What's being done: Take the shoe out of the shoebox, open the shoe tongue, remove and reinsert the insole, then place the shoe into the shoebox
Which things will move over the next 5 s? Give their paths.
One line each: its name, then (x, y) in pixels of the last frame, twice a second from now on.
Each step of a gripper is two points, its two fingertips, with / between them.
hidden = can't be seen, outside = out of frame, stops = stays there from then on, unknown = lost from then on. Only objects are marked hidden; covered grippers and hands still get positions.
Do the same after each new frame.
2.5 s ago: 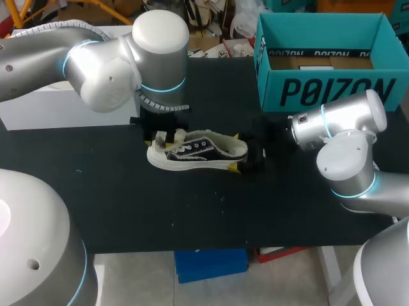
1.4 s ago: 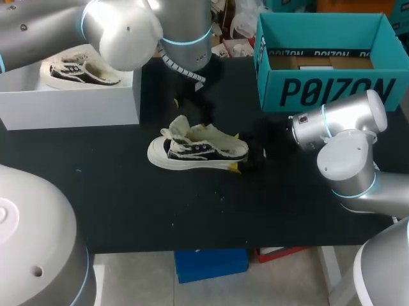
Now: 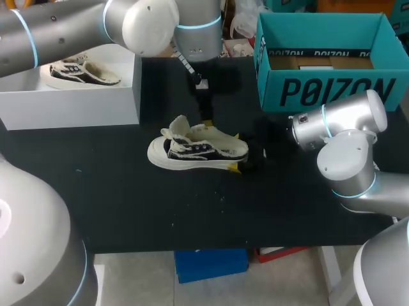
robot's left gripper: (210, 127)/(210, 127) (210, 134)/(210, 134) (208, 144)/(208, 144) (212, 152)/(212, 152) (213, 160)/(213, 160) (215, 163)/(215, 163) (216, 158)/(216, 163) (213, 159)/(213, 163) (208, 157)/(209, 163) (206, 153)/(207, 159) (201, 149)/(202, 156)

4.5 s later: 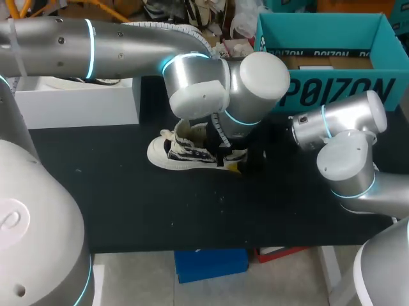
robot's left gripper: (206, 153)/(207, 159) (201, 149)/(202, 156) (200, 152)/(200, 153) (201, 156)/(201, 156) (203, 157)/(203, 157) (204, 153)/(204, 153) (203, 150)/(203, 150) (204, 146)/(204, 146) (205, 137)/(205, 137) (212, 143)/(212, 143) (211, 143)/(211, 143)

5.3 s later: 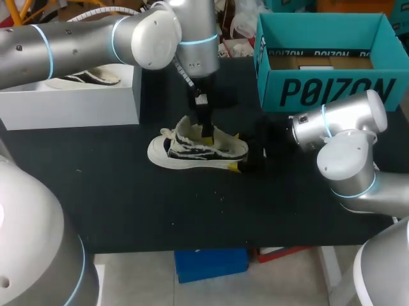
robot's left gripper: (211, 146)/(211, 146) (208, 148)/(208, 148) (209, 154)/(209, 154) (211, 161)/(211, 161) (212, 164)/(212, 164) (213, 162)/(213, 165) (212, 160)/(212, 164) (213, 158)/(214, 162) (210, 160)/(210, 165) (206, 160)/(207, 166) (203, 155)/(205, 164)

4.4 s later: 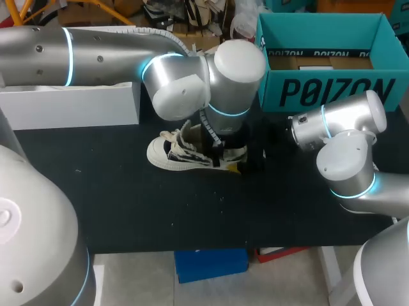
blue insole: hidden hidden hidden hidden hidden (201, 154) (202, 153) (203, 151) (206, 150) (209, 148) (210, 148)
robot's left gripper: (206, 160)/(207, 166) (204, 156)/(205, 164) (202, 150)/(204, 159) (203, 156)/(203, 157) (204, 158)/(204, 159) (206, 158)/(206, 159) (208, 155)/(208, 156) (209, 150)/(209, 150) (209, 147)/(209, 148) (218, 147)/(217, 154) (227, 146)/(226, 156)

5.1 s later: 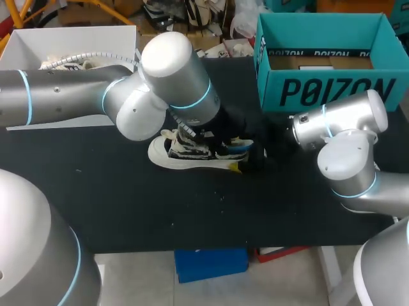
blue insole: (210, 148) (212, 147) (218, 146) (233, 138) (234, 127) (233, 123) (233, 117) (234, 108) (233, 103) (230, 105) (228, 106)
robot's left gripper: (229, 146)/(228, 156) (232, 148)/(232, 150) (237, 149)/(236, 151) (249, 136)/(249, 138) (249, 115)/(249, 117) (239, 113)/(238, 115) (238, 111)/(238, 113) (236, 92)/(236, 94) (227, 84)/(227, 86) (225, 87)/(225, 88) (225, 87)/(224, 89)
robot's right gripper: (228, 167)/(229, 146) (228, 167)/(230, 146) (228, 167)/(230, 146) (228, 167)/(230, 146) (228, 167)/(230, 146) (228, 167)/(230, 146) (228, 167)/(230, 146) (228, 167)/(230, 146) (228, 167)/(230, 146) (228, 167)/(230, 146) (238, 163)/(239, 137)

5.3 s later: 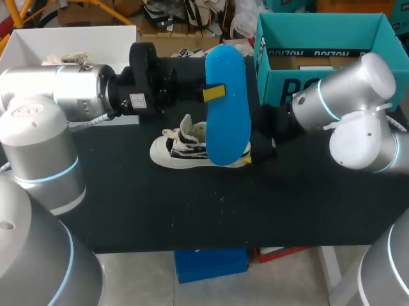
robot's right gripper: (244, 161)/(243, 134) (243, 154)/(239, 128) (241, 155)/(236, 129) (236, 154)/(231, 129) (234, 155)/(229, 130) (233, 153)/(229, 128) (232, 152)/(230, 127) (236, 154)/(234, 130) (235, 158)/(235, 134) (235, 162)/(235, 139) (236, 167)/(236, 144)

